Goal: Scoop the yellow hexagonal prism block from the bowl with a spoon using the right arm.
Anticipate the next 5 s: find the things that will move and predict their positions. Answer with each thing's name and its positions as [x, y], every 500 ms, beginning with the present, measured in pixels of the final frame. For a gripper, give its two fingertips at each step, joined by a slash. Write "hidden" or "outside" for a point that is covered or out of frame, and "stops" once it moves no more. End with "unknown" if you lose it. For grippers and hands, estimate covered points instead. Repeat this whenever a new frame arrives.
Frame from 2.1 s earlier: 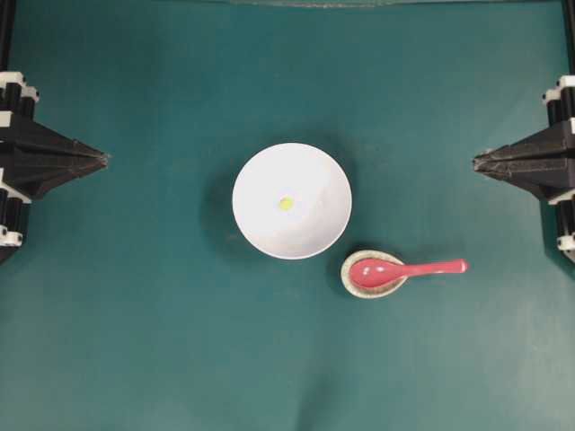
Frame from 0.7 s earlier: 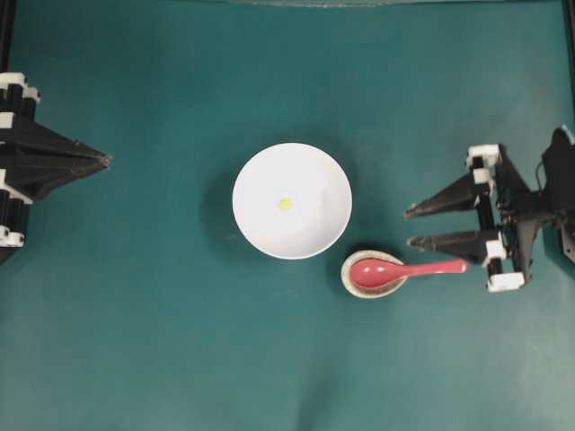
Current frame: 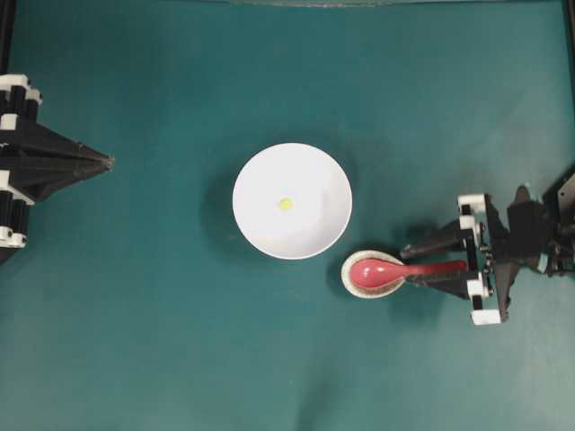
red spoon: [402, 271] [402, 271] [402, 271] [402, 271] [401, 270] [377, 229] [355, 201] [346, 197] [341, 198] [331, 198] [310, 193]
yellow hexagonal block: [286, 204] [286, 204] [286, 204] [286, 204] [286, 204] [286, 204] [286, 204] [286, 204] [286, 204] [286, 204] [270, 197]
robot's right gripper: [413, 288]/[409, 242] [420, 289]/[416, 244] [426, 292]/[421, 247] [425, 285]/[422, 255] [428, 285]/[423, 254] [409, 246]/[408, 214] [376, 206]/[380, 176] [359, 208]/[363, 179] [356, 205]/[363, 177] [343, 205]/[349, 177] [321, 200]/[329, 173]

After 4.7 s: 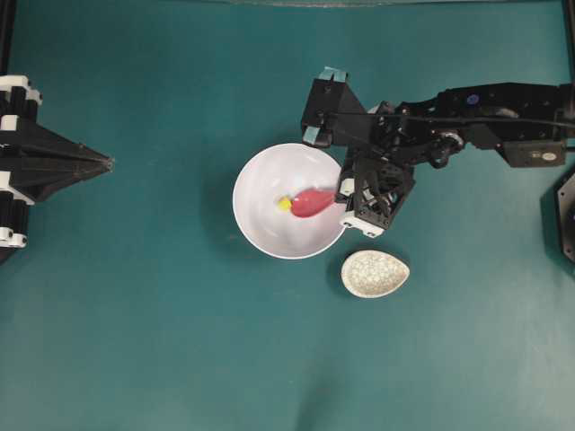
red spoon: [323, 199] [301, 189] [290, 183] [290, 178] [291, 175] [314, 182] [345, 193] [344, 195] [332, 198] [320, 201] [306, 201]
yellow hexagonal block: [284, 204] [261, 192] [250, 185] [246, 182] [264, 191] [288, 203] [284, 202] [284, 202] [282, 202] [280, 201] [272, 198]
robot's right gripper: [336, 205]/[343, 177] [311, 196]/[319, 168] [301, 191]/[308, 163] [301, 184]/[309, 156] [306, 184]/[314, 155] [324, 188]/[331, 159] [365, 202]/[374, 174] [366, 202]/[374, 174] [348, 202]/[356, 173] [338, 206]/[347, 178] [317, 205]/[326, 178]

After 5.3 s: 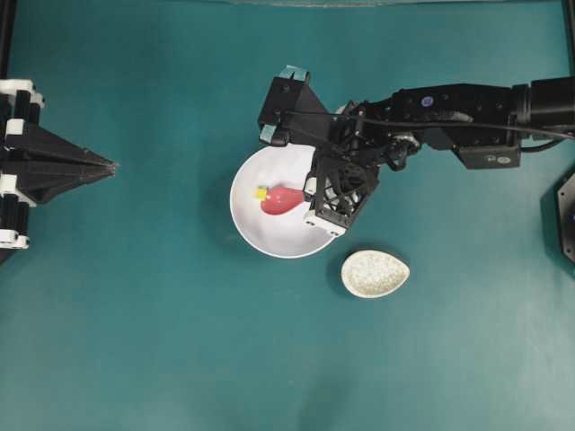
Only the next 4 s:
red spoon: [295, 198] [282, 189] [277, 187] [278, 186] [285, 182] [303, 174] [322, 165] [331, 161] [338, 158]
yellow hexagonal block: [261, 193] [247, 188] [242, 188] [245, 188] [251, 183] [271, 173] [289, 164] [298, 160] [305, 157]
robot's right gripper: [306, 201]/[314, 174] [290, 193]/[299, 166] [287, 192]/[296, 165] [289, 194]/[297, 167] [296, 190]/[305, 162] [323, 189]/[329, 158] [364, 176]/[368, 143] [371, 174]/[374, 141] [371, 176]/[375, 142]

